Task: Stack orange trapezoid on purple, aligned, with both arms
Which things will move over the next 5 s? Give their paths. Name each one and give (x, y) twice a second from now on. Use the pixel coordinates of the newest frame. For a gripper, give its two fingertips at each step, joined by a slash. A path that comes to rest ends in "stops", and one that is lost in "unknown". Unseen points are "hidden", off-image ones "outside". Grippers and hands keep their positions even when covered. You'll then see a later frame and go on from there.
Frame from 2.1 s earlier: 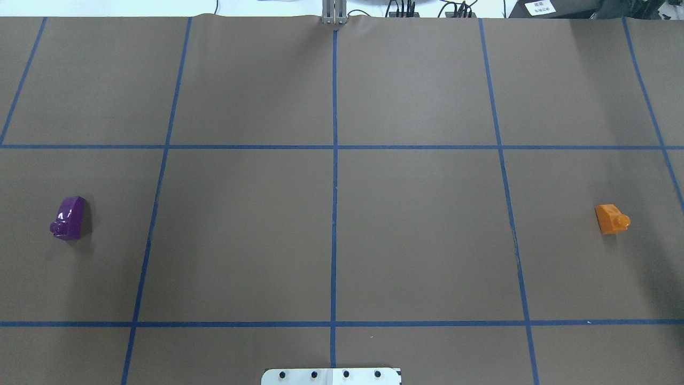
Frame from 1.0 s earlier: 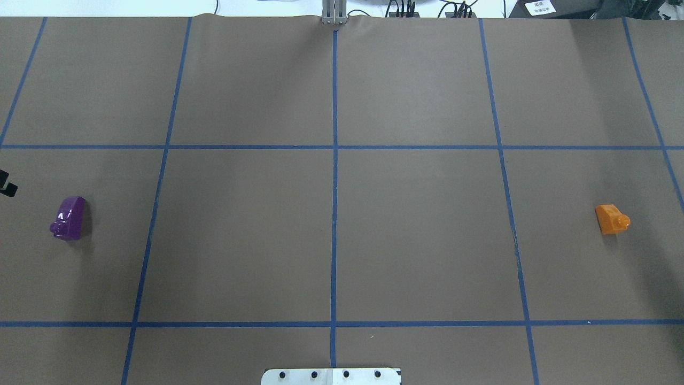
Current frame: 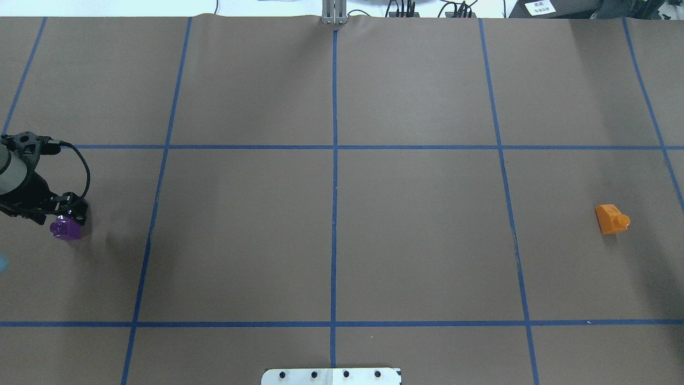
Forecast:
purple trapezoid block: (68, 218) (71, 217) (94, 207) (146, 192) (232, 194) (313, 201) (323, 202) (326, 203) stops
robot's left gripper: (41, 220)/(82, 221) (58, 226)/(83, 226) (76, 220)/(92, 219) (147, 199)/(162, 197) (257, 209)/(273, 209) (308, 210)/(324, 210) (316, 210)/(331, 210) (318, 212)/(333, 212) (320, 213)/(335, 213) (319, 208)/(343, 208) (310, 189)/(355, 186)
robot's right gripper: outside outside outside outside outside outside outside outside outside (677, 202)/outside (642, 206)/(677, 200)

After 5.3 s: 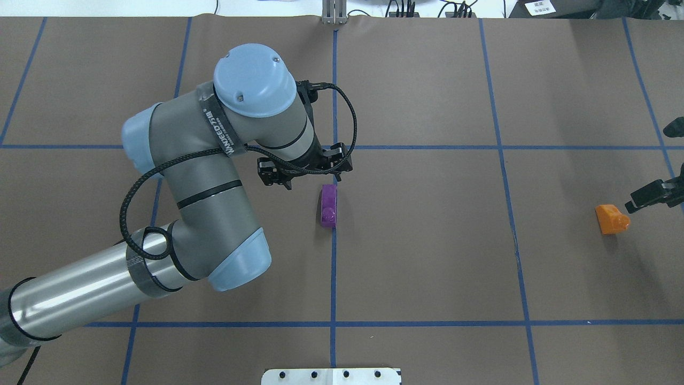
orange trapezoid block: (612, 219) (612, 219) (612, 219) (612, 219) (608, 216) (541, 200) (446, 203) (381, 209) (330, 213) (332, 213) (336, 213)
robot's left gripper: (293, 185)/(338, 177) (279, 184)/(323, 175) (276, 186)/(320, 177) (272, 184)/(316, 174) (271, 181)/(315, 172) (223, 170)/(268, 168) (134, 164)/(177, 171) (117, 165)/(159, 175) stops
robot's right gripper: (629, 210)/(665, 204) (619, 217)/(657, 213) (603, 221)/(640, 218) (591, 222)/(625, 219) (599, 222)/(613, 221) (533, 197)/(547, 197) (406, 206)/(421, 208) (326, 217)/(342, 219) (319, 214)/(335, 214) (325, 213)/(340, 213) (327, 215)/(342, 214)

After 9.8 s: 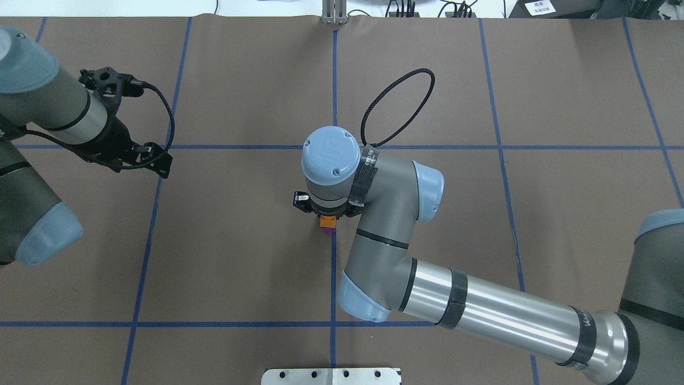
robot's left gripper: (122, 167)/(165, 174) (122, 167)/(166, 173) (122, 167)/(165, 173) (121, 168)/(165, 174) (121, 168)/(165, 174) (120, 167)/(164, 173) (98, 172)/(142, 180) (35, 164)/(78, 177) outside outside outside
robot's right gripper: (321, 214)/(336, 216) (320, 216)/(335, 217) (321, 217)/(336, 219) (321, 217)/(336, 219) (307, 212)/(346, 216) (303, 201)/(344, 206) (360, 197)/(402, 203) (466, 189)/(509, 190) (602, 177)/(645, 172) outside outside

